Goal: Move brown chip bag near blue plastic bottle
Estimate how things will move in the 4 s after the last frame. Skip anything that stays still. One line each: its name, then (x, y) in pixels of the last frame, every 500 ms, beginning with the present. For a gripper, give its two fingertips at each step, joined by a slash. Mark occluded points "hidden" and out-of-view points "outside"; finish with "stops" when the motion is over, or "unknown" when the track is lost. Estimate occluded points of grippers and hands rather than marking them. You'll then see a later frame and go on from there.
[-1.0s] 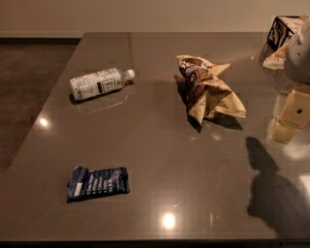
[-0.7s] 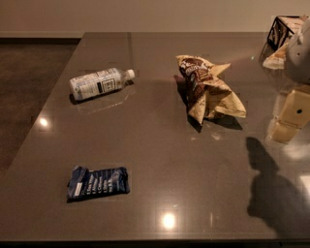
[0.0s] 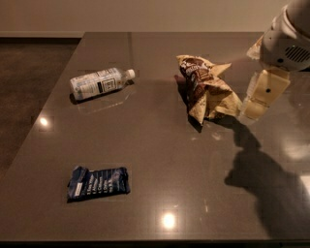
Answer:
brown chip bag: (208, 90) (208, 90) (208, 90) (208, 89) (207, 89) (197, 87) (179, 82) (165, 77) (157, 77)
robot gripper: (246, 121)/(249, 54) (221, 108)/(241, 50) (210, 103)/(234, 51) (201, 102)/(222, 59) (197, 99)/(209, 71) (189, 92)/(194, 81) (174, 83)/(178, 76) (160, 76)/(164, 70) (154, 76)/(157, 70)

